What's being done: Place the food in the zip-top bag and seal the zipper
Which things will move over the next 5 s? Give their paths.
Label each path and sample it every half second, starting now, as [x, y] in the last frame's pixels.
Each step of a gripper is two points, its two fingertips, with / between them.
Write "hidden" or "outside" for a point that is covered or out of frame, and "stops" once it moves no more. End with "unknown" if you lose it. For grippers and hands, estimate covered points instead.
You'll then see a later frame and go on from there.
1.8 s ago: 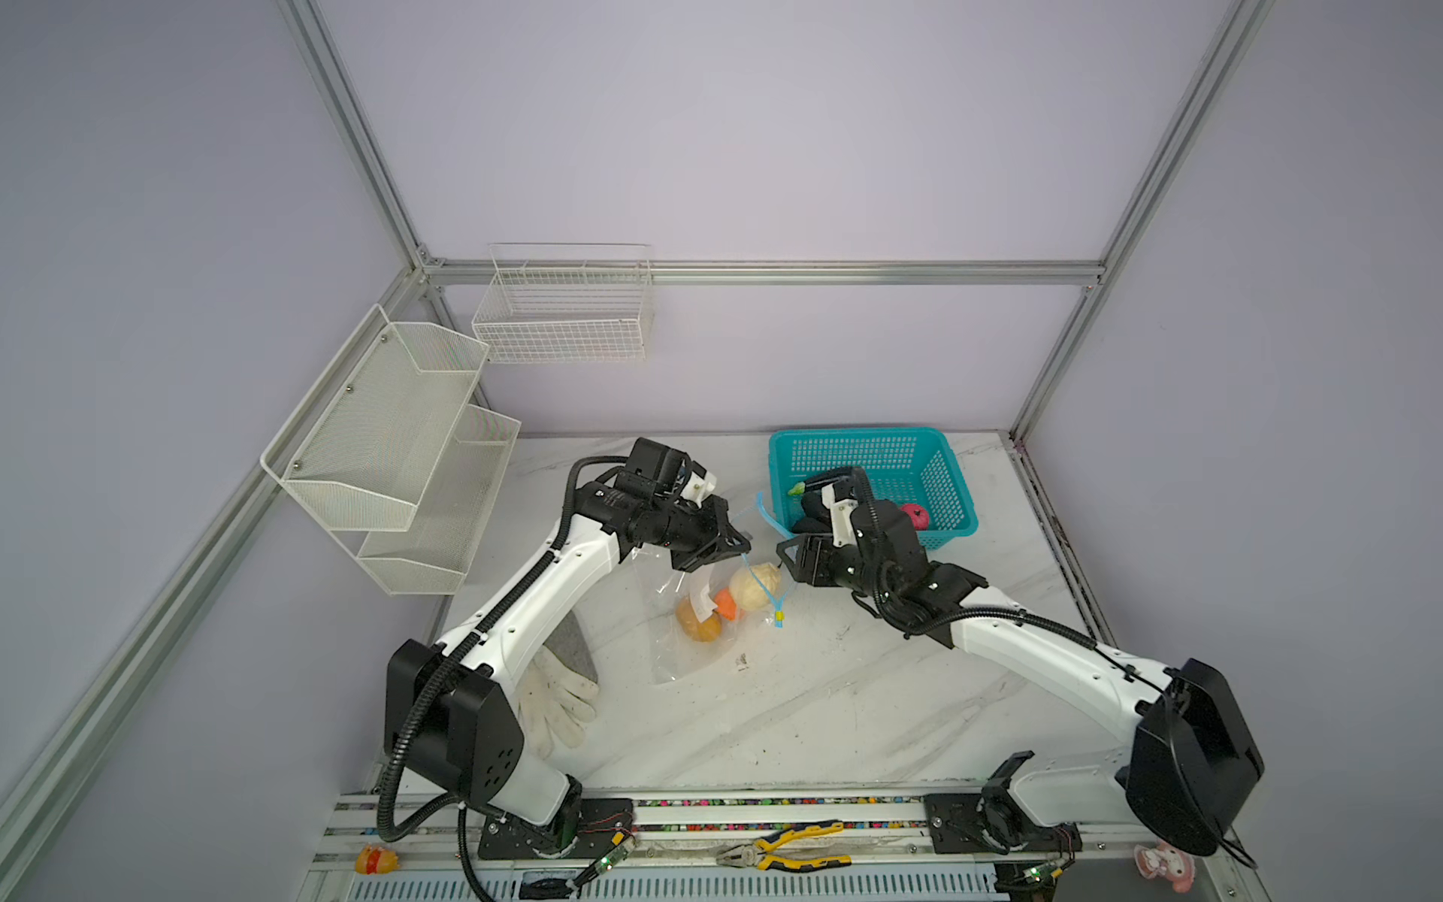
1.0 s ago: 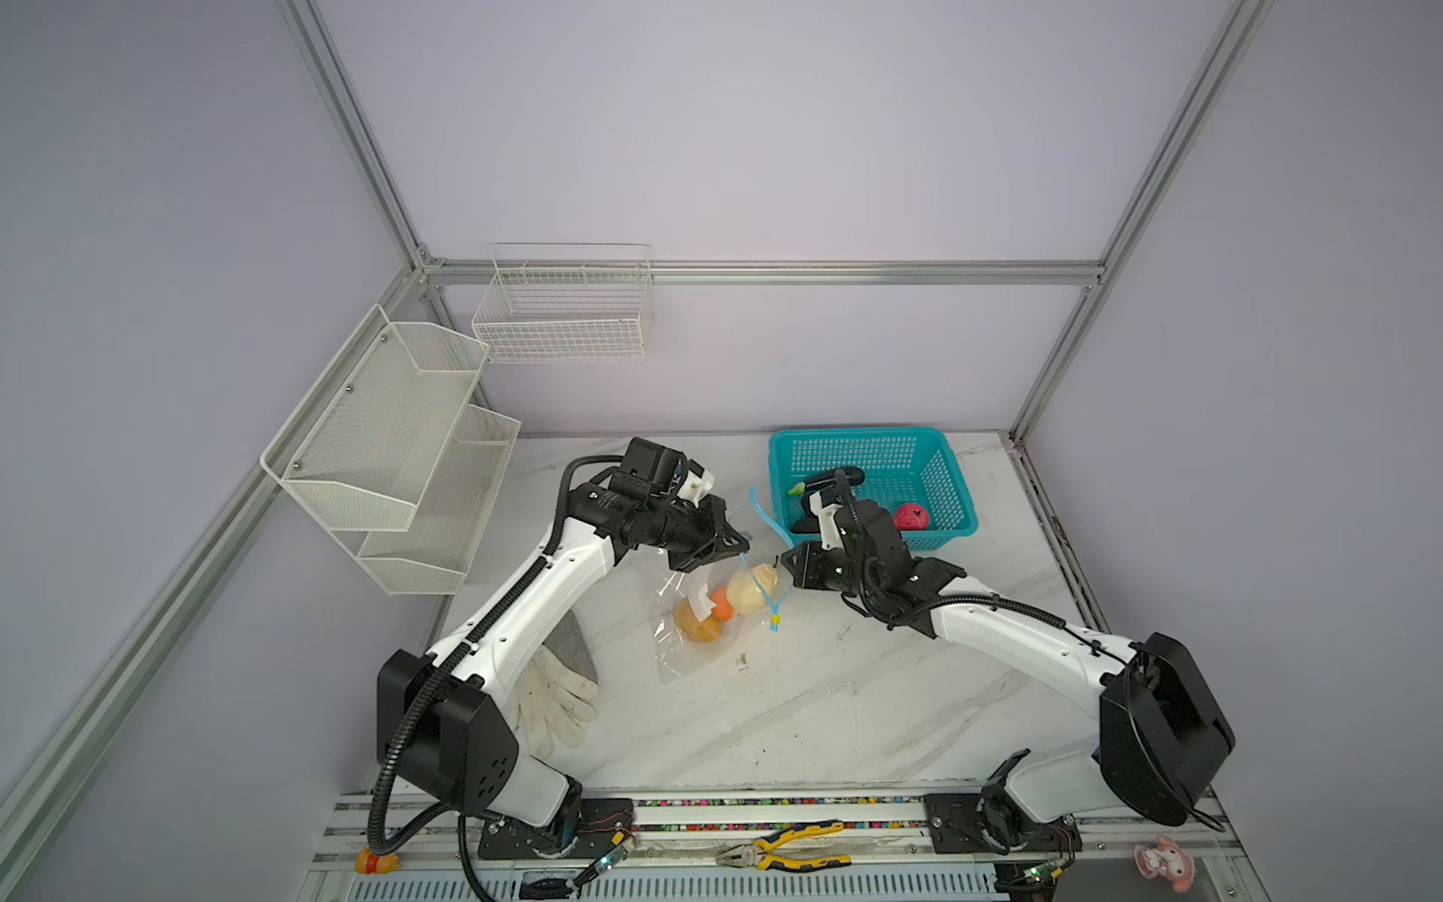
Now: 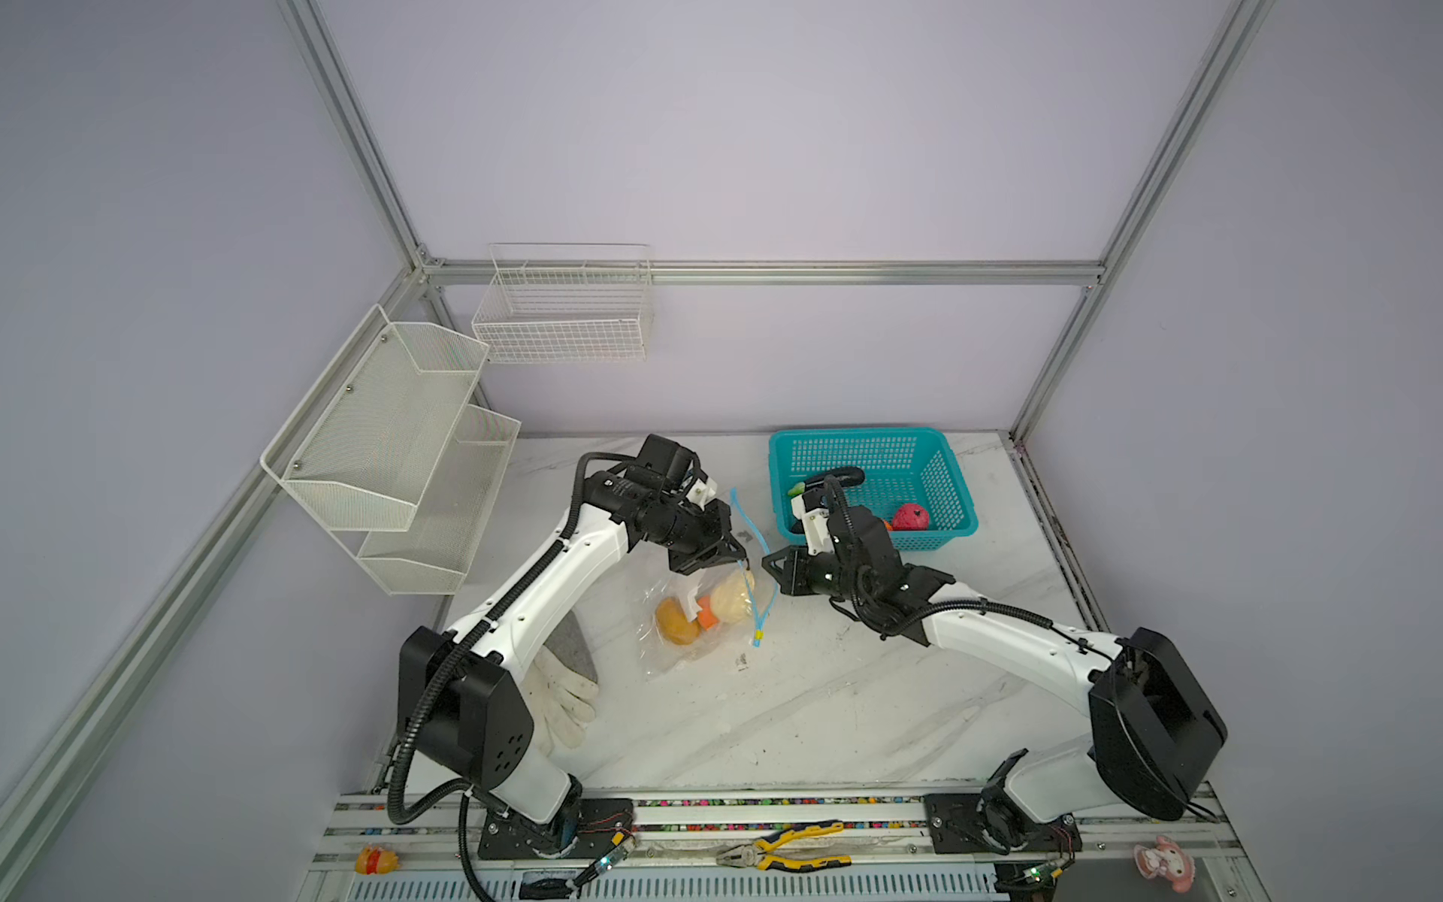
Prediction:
dark eggplant with green stem: [830, 480] [830, 480] [830, 480] [830, 480] [832, 475] [837, 470] [853, 473] stops
robot's right gripper: [762, 563]/[766, 563] [755, 561]/[771, 561] [801, 483]/[830, 488] [836, 475]/[854, 487] [829, 462]/[852, 482] [834, 461]/[855, 480] [851, 465]/[869, 480] [860, 434]/[878, 449] [852, 453]/[881, 474] [855, 461]/[880, 475] [856, 467]/[874, 476]

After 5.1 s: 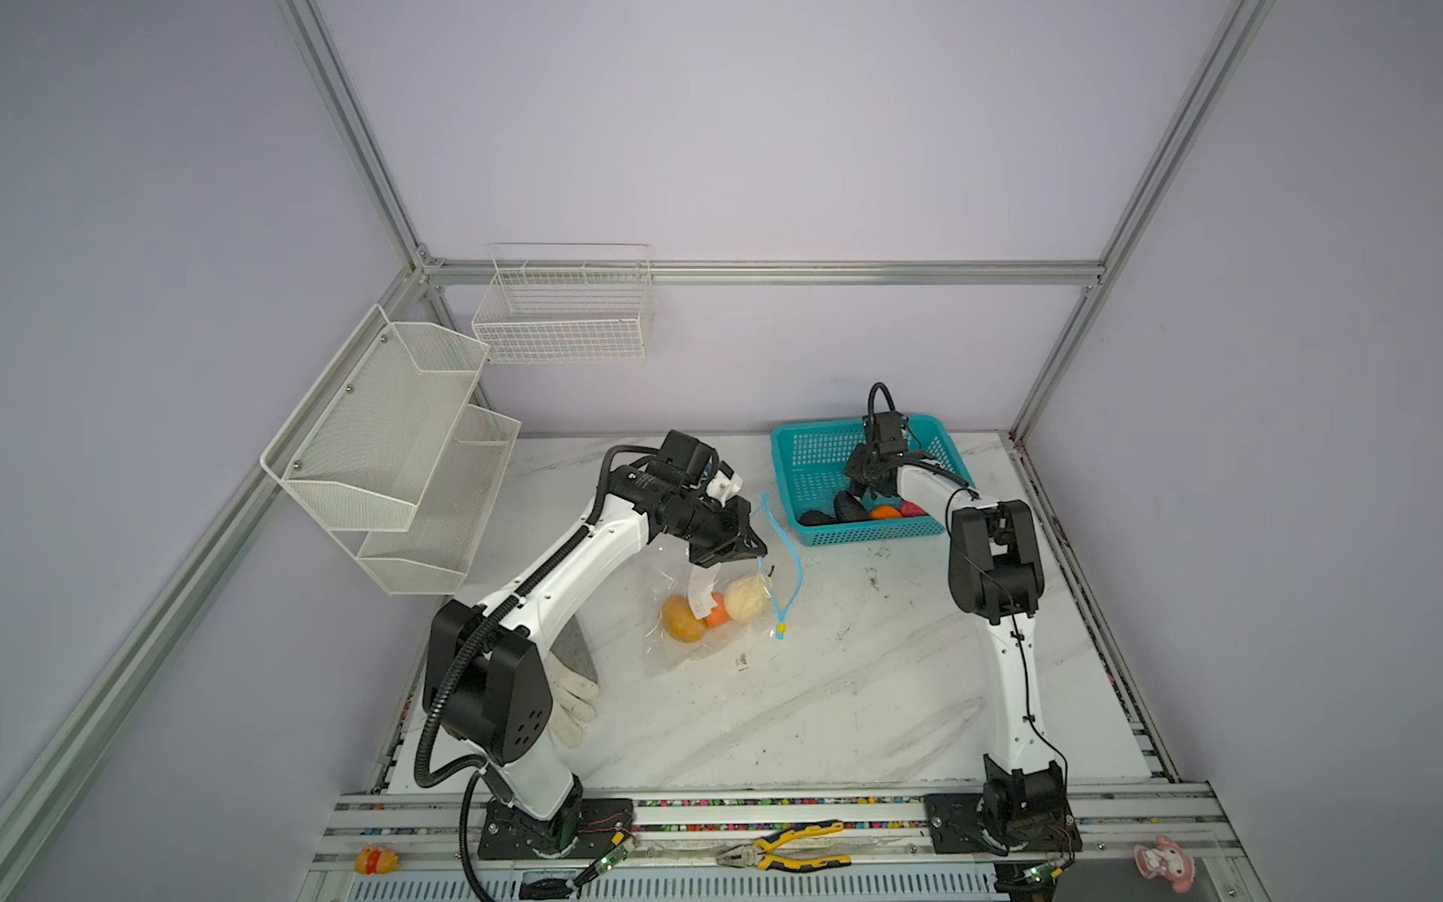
clear zip-top bag with blue zipper: [721, 591] [724, 591] [728, 589] [730, 586] [732, 585] [734, 584] [740, 583] [745, 581] [747, 582] [753, 591] [755, 597]
dark eggplant with green stem: [861, 469] [873, 451] [850, 446] [798, 489] [785, 506] [772, 523] [755, 549] [739, 573] [729, 583] stops
yellow-orange oval fruit: [681, 618] [681, 618] [688, 618] [695, 616] [700, 618] [706, 621] stops
small red-orange fruit: [713, 609] [713, 609] [719, 609] [724, 607] [728, 607] [733, 607] stops
cream-colored pear: [746, 595] [746, 595] [751, 591] [755, 586] [757, 583] [759, 581] [766, 580] [771, 580] [772, 582] [774, 593] [776, 599]
robot's right gripper: [856, 463]/[875, 472] [870, 425]/[887, 437] [848, 419]/[864, 430] [792, 463]/[810, 472] [777, 480]/[795, 490] [769, 485]/[789, 496] [767, 485]/[793, 498] [782, 478]/[813, 483] [806, 507]/[837, 508] [819, 527]/[852, 528] [828, 533]/[859, 535]

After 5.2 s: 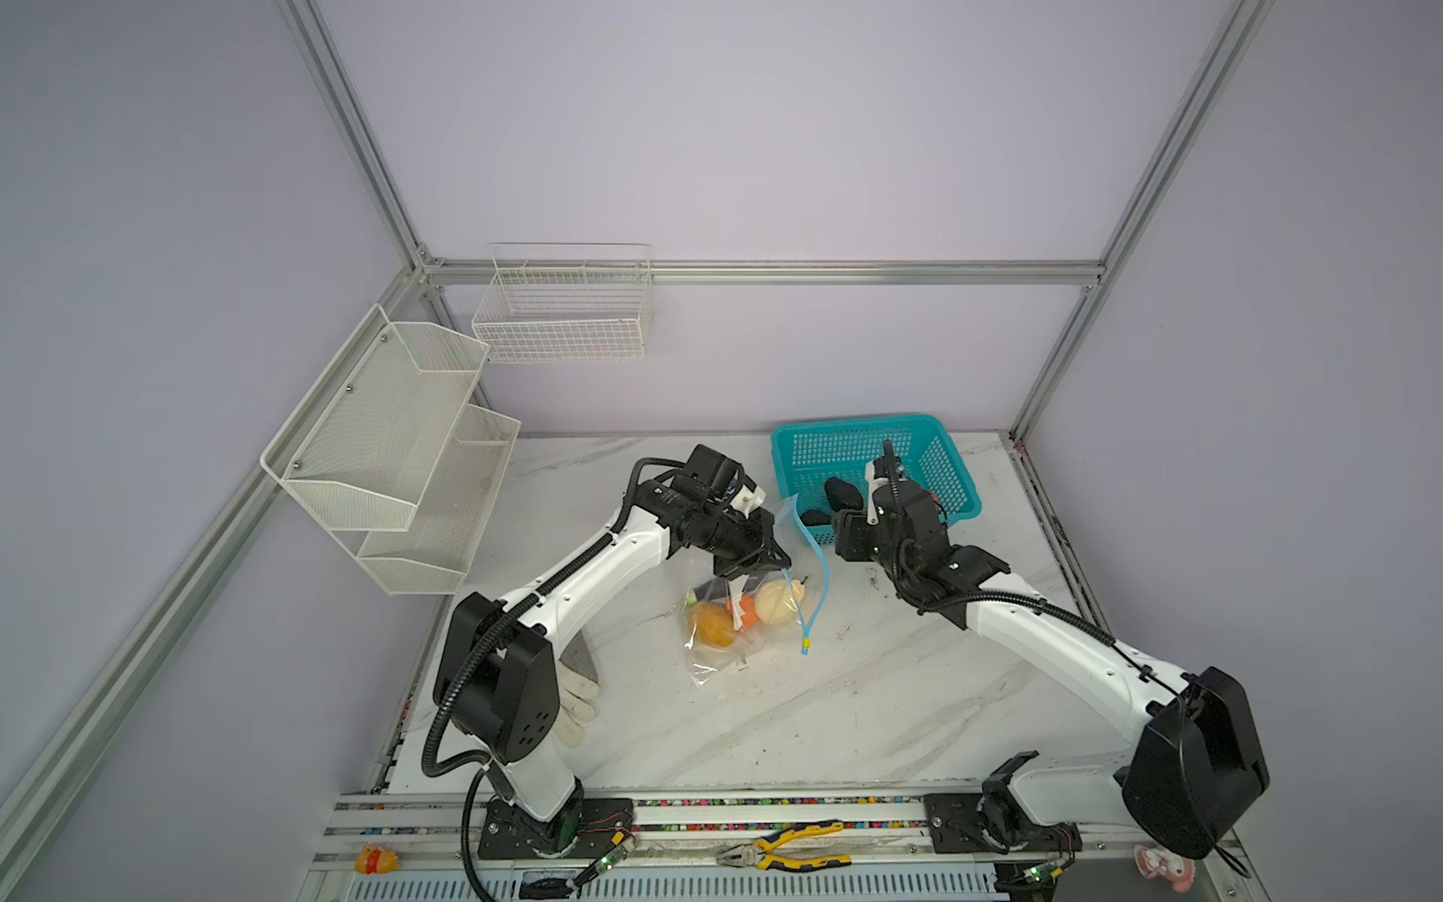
large dark round fruit: [843, 496] [843, 496] [843, 496] [845, 499] [845, 501] [845, 497] [855, 479] [866, 458] [846, 486] [827, 513] [807, 541]
robot's right gripper: [836, 518]/[868, 519] [845, 470]/[882, 469] [844, 474]/[878, 471] [828, 483]/[863, 479] [827, 491]/[861, 487] [831, 493]/[857, 490] [833, 472]/[858, 471] [846, 446]/[872, 449] [793, 505]/[817, 505] [787, 530]/[810, 531] [784, 530]/[808, 531]

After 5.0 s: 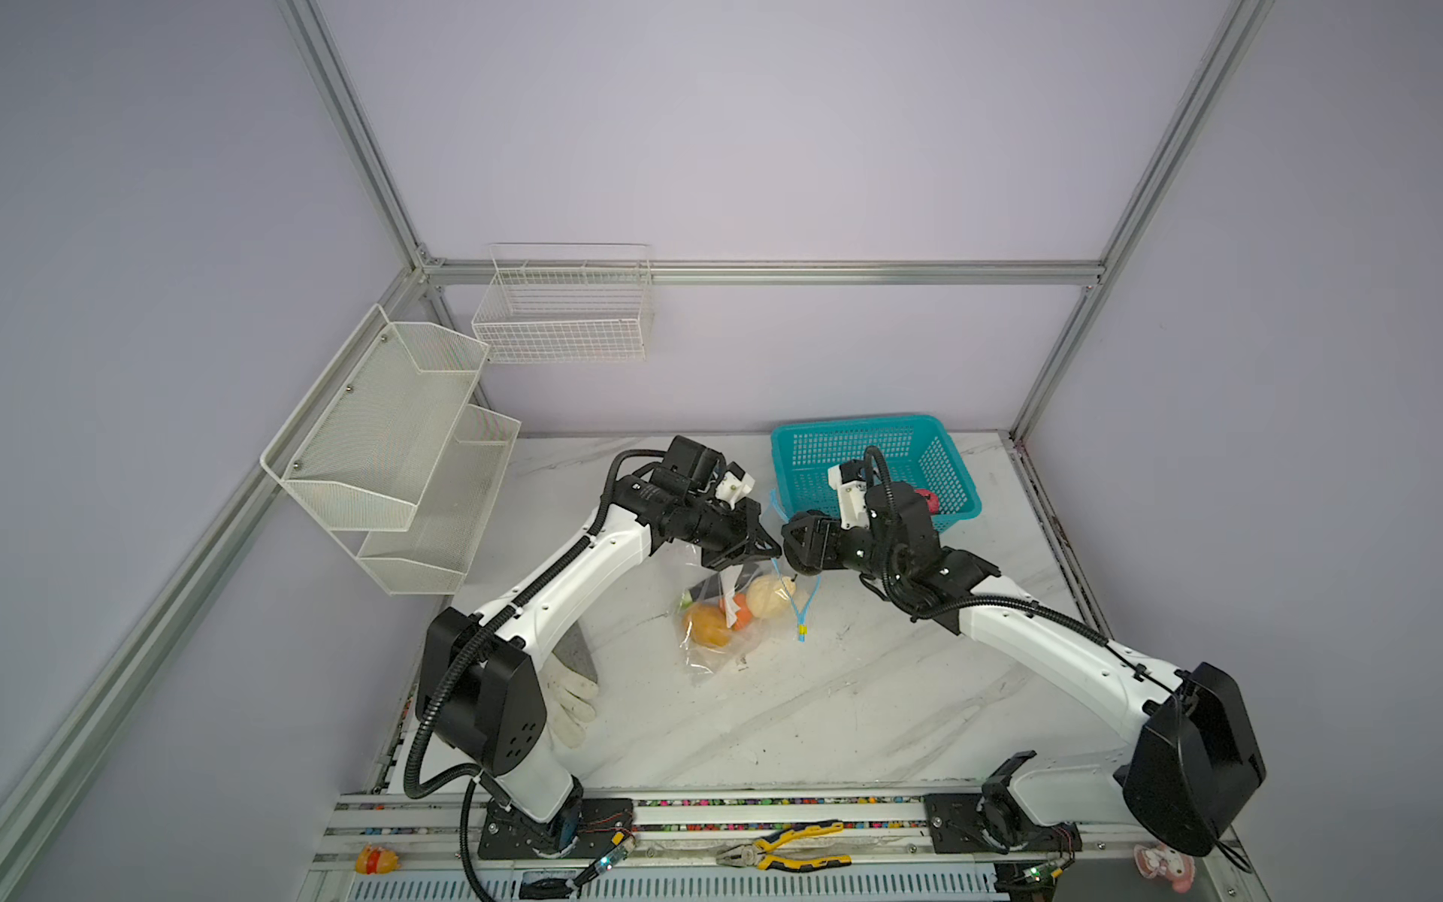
clear zip-top bag with blue zipper: [749, 593] [742, 593] [739, 594] [737, 595] [737, 595] [735, 595] [737, 572] [738, 542] [726, 553] [724, 575] [731, 582]
dark eggplant with green stem: [717, 586] [712, 586] [709, 586] [706, 586] [706, 586] [706, 586] [716, 569] [727, 545] [710, 554] [703, 569] [709, 571]
large dark round fruit: [807, 541] [798, 554] [791, 560] [769, 600] [769, 600] [769, 598] [757, 583] [742, 563] [712, 590] [704, 621] [718, 625]
yellow-orange oval fruit: [708, 625] [699, 622] [695, 622] [688, 620] [688, 620] [688, 620] [703, 608] [720, 591] [698, 598] [683, 609] [683, 609]
small red-orange fruit: [737, 611] [732, 616] [729, 616] [721, 616] [721, 616] [721, 616] [728, 602] [733, 583] [713, 583] stops
cream-colored pear: [769, 595] [766, 602] [760, 603] [751, 609] [751, 609] [751, 609] [752, 581] [752, 545] [734, 569] [732, 596] [745, 601]
robot's left gripper: [780, 552]/[780, 552] [779, 552]/[780, 552] [779, 552]/[780, 552] [778, 551]/[780, 551] [778, 550]/[779, 550] [778, 550]/[779, 550] [767, 546]/[768, 545] [729, 504]/[730, 503] [703, 494]/[704, 494] [747, 525]/[748, 525] [756, 544]/[756, 544]
robot's right gripper: [784, 530]/[808, 531] [778, 545]/[802, 547] [771, 544]/[796, 545] [771, 542]/[801, 545] [798, 550]/[824, 550] [797, 576]/[809, 575] [792, 563]/[793, 563] [758, 497]/[759, 497] [752, 501]/[753, 501] [773, 543]/[781, 543] [832, 460]/[856, 460]

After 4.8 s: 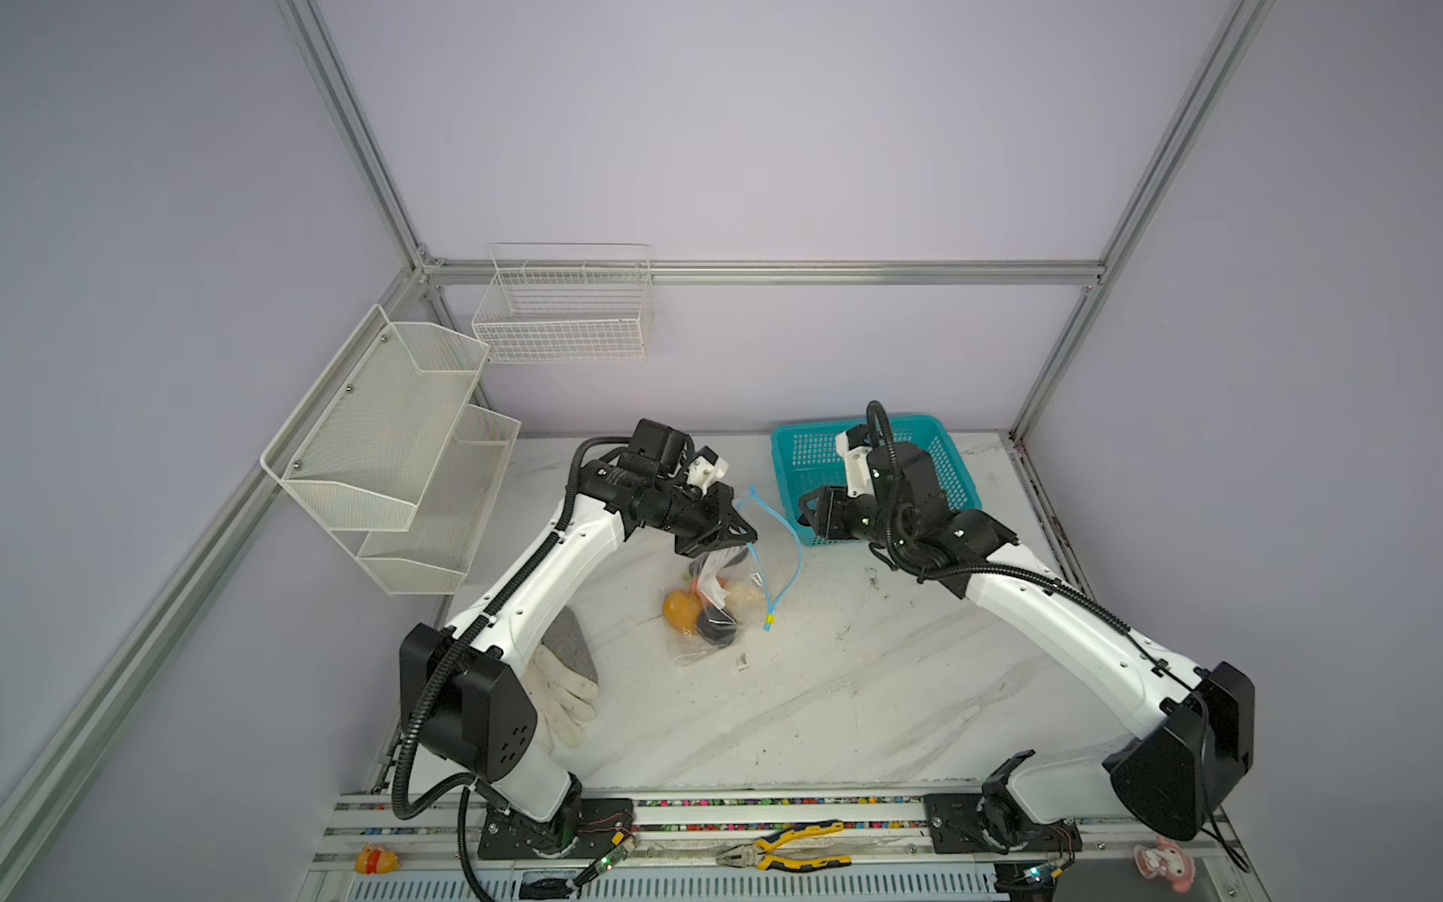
small black avocado: [816, 519] [816, 519] [819, 520] [822, 521] [828, 523] [832, 523] [832, 523] [832, 523] [849, 518] stops
robot's right gripper: [802, 501]/[822, 502] [842, 462]/[867, 462] [819, 499]/[843, 495] [803, 512]/[829, 507] [818, 507]/[843, 502] [826, 475]/[856, 471] [818, 496]/[844, 489] [819, 516]/[850, 505] [829, 514]/[855, 505] [833, 485]/[851, 482] [842, 470]/[870, 468]

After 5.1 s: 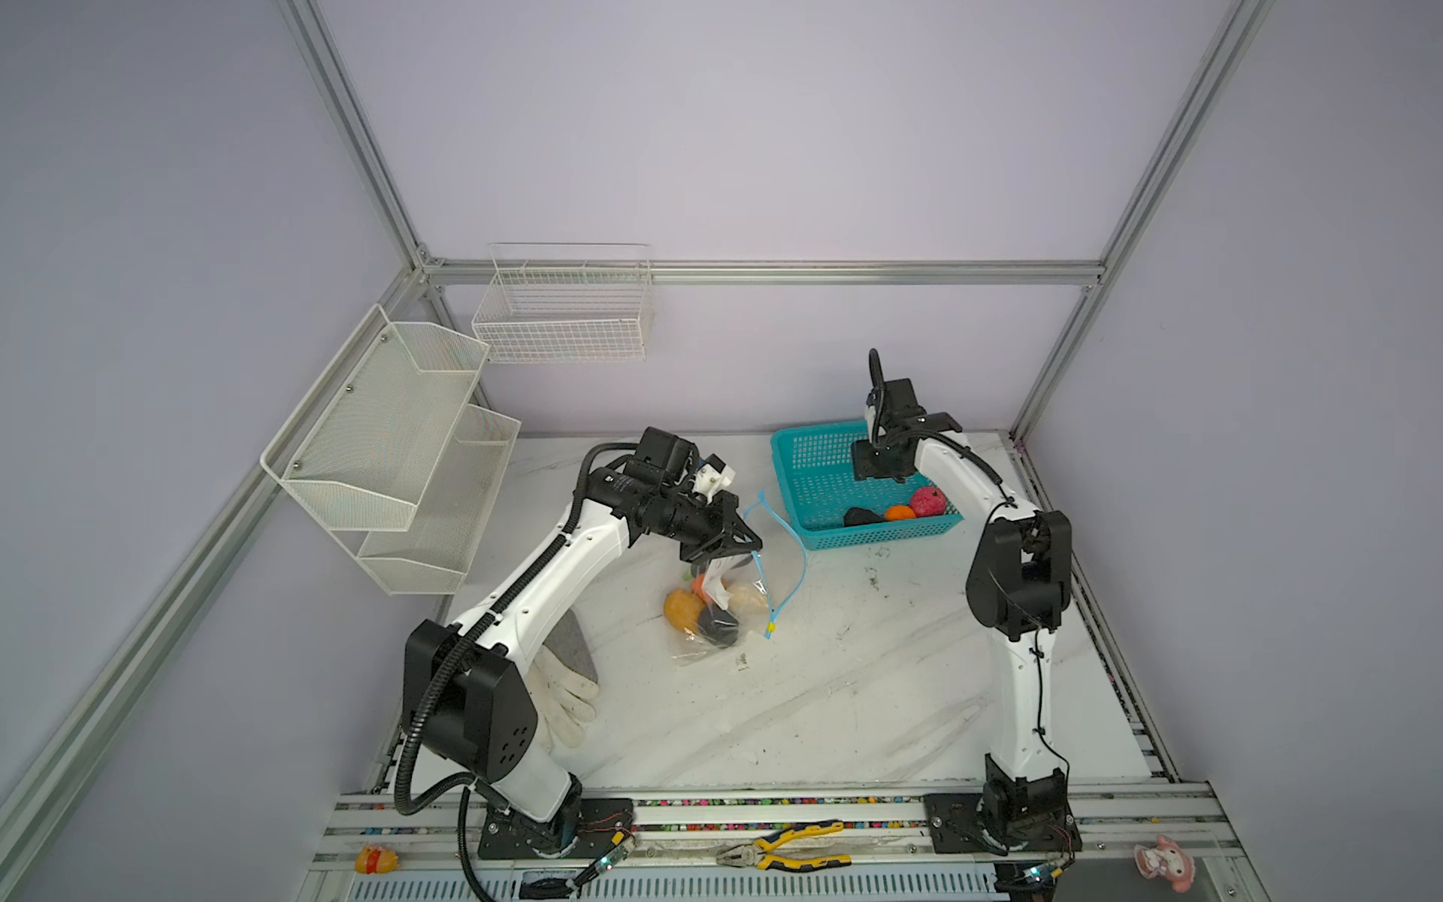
small orange tangerine: [897, 514] [897, 514] [897, 514] [897, 514] [895, 511] [900, 501] [860, 515] [814, 538] [780, 555] [776, 567] [770, 583]
robot's right gripper: [857, 467]/[886, 465] [896, 491]/[924, 492] [890, 500]/[917, 500] [890, 509]/[915, 509] [882, 520]/[913, 519] [880, 495]/[909, 496] [856, 454]/[887, 456] [782, 516]/[809, 512] [760, 545]/[785, 540] [762, 547]/[788, 542] [759, 537]/[792, 531]

